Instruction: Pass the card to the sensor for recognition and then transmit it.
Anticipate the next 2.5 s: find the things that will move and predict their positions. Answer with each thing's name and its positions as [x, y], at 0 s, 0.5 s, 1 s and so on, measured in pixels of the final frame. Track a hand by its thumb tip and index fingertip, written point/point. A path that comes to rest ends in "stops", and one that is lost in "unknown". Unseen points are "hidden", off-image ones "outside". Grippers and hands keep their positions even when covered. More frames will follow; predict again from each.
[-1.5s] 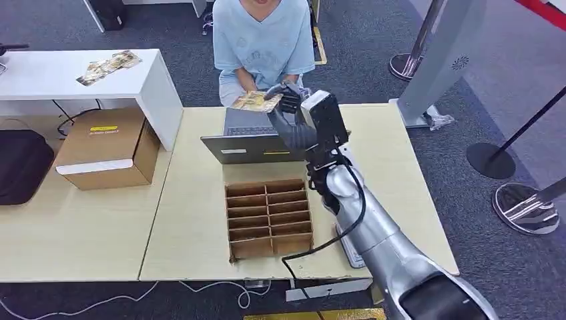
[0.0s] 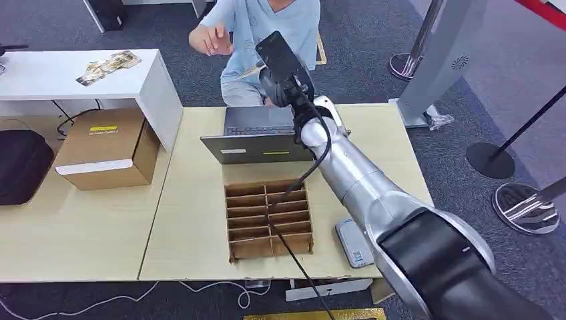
printed yellowish card: [258, 69] [256, 67] [253, 69] [249, 67] [240, 65] [231, 44]
five-fingered robot hand: [264, 72]/[259, 64] [263, 70]/[258, 62] [260, 72]/[257, 65] [245, 84]/[257, 59] [249, 85]/[273, 48] [274, 71]/[305, 23]
human hand on the left: [229, 48]/[222, 34] [241, 65]/[240, 64] [248, 70]/[246, 68] [247, 67]/[242, 67] [240, 63]/[232, 64] [229, 50]/[223, 48]

